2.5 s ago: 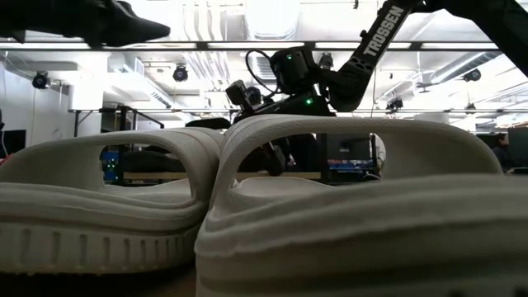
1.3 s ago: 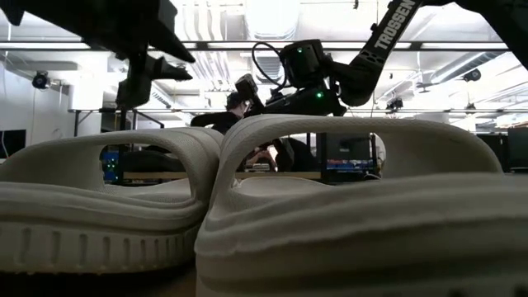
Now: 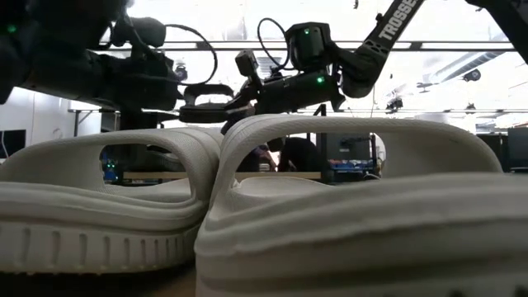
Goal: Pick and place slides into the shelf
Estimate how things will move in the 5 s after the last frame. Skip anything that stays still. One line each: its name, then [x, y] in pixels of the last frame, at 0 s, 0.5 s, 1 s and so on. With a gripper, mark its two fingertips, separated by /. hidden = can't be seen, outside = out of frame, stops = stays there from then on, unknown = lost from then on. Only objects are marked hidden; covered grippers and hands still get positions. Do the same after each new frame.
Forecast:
black slide sandal: [213, 105] [210, 100] [208, 98] [207, 98] [206, 97] [206, 97] [200, 93] [203, 98] [201, 116] [198, 134] [195, 146]
robot's left gripper: [180, 97]/[178, 112] [183, 102]/[181, 116] [188, 99]/[187, 110] [189, 101]/[188, 107] [190, 101]/[189, 107] [189, 101]/[189, 107] [184, 86]/[184, 91] [185, 86]/[185, 92] [195, 105]/[195, 111] [188, 123]/[188, 128] [190, 132]/[190, 137]
robot's right gripper: [220, 110]/[221, 113] [216, 104]/[218, 108] [215, 103]/[216, 106] [213, 102]/[215, 106] [214, 100]/[221, 113] [216, 100]/[223, 111] [228, 94]/[236, 105] [243, 52]/[249, 62] [266, 30]/[272, 39] [269, 43]/[274, 51] [269, 44]/[274, 51]

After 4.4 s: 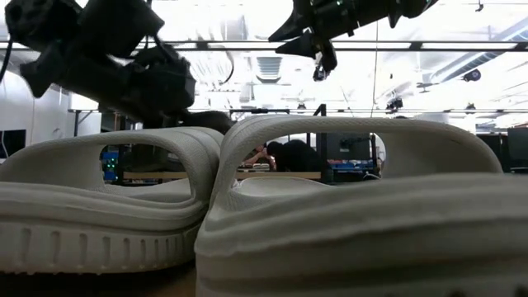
black slide sandal: [199, 131] [195, 143] [193, 153] [194, 157] stops
robot's left gripper: [195, 122]/[194, 127] [191, 131]/[191, 135] [192, 140]/[192, 145] [193, 151]/[192, 166] [191, 161]/[186, 180] [193, 129]/[190, 145] [193, 49]/[193, 50] outside outside outside outside
robot's right gripper: [269, 42]/[274, 50] [269, 43]/[274, 51] [270, 47]/[275, 54] [271, 51]/[276, 57] [272, 54]/[276, 60] [273, 57]/[277, 62] [266, 76]/[268, 78] [248, 97]/[249, 97] [244, 122]/[246, 122] [249, 143]/[250, 143] [243, 135]/[244, 134]

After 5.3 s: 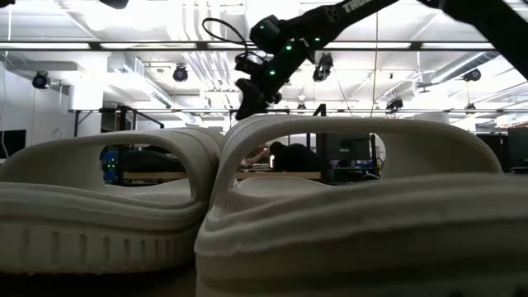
robot's right gripper: [235, 119]/[237, 119] [238, 135]/[239, 135] [244, 156]/[246, 156] [235, 159]/[237, 158] [232, 157]/[234, 157] [235, 156]/[237, 156] [239, 140]/[239, 140] [207, 126]/[207, 126] [205, 136]/[205, 136] [207, 140]/[207, 140] [205, 136]/[205, 136]

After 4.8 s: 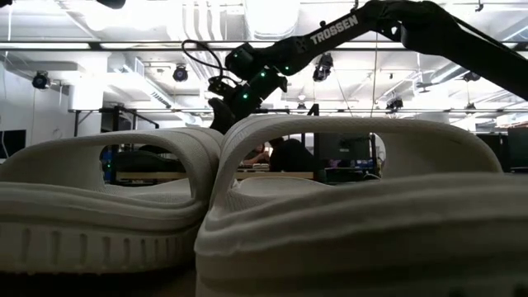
robot's right gripper: [206, 138]/[206, 138] [208, 139]/[209, 139] [233, 158]/[233, 158] [227, 162]/[227, 162] [220, 160]/[220, 160] [217, 159]/[217, 159] [229, 156]/[229, 156] [227, 156]/[227, 156] [227, 155]/[227, 155] [237, 133]/[237, 133] [246, 33]/[246, 33]

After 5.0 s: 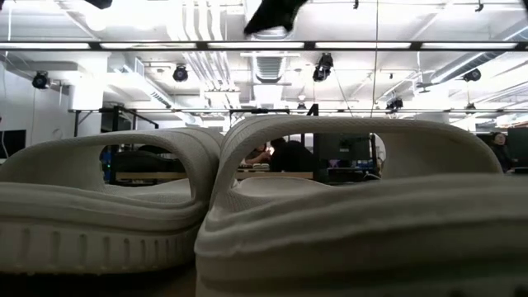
robot's left gripper: outside outside outside outside [194, 5]/outside [184, 43]/[164, 9] [154, 97]/[133, 55] [146, 142]/[124, 103] [149, 142]/[127, 96] [151, 153]/[136, 116] [128, 187]/[110, 150]
robot's right gripper: [246, 33]/[246, 33] outside outside outside outside outside outside outside outside outside outside

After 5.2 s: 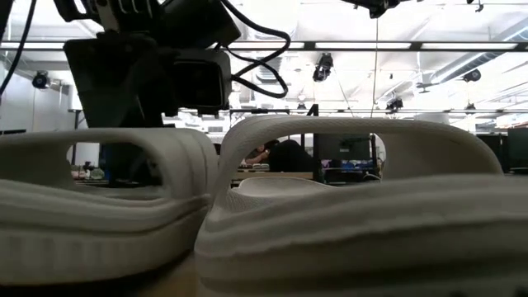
white slide sandal: [97, 205] [93, 199] [131, 156] [180, 103] [228, 50] [236, 23] [236, 5] [242, 3] stops
robot's left gripper: [110, 176]/[93, 140] [74, 127]/[73, 127] [135, 60]/[135, 59] [193, 7]/[193, 7] [209, 18]/[209, 18] outside outside outside outside stops

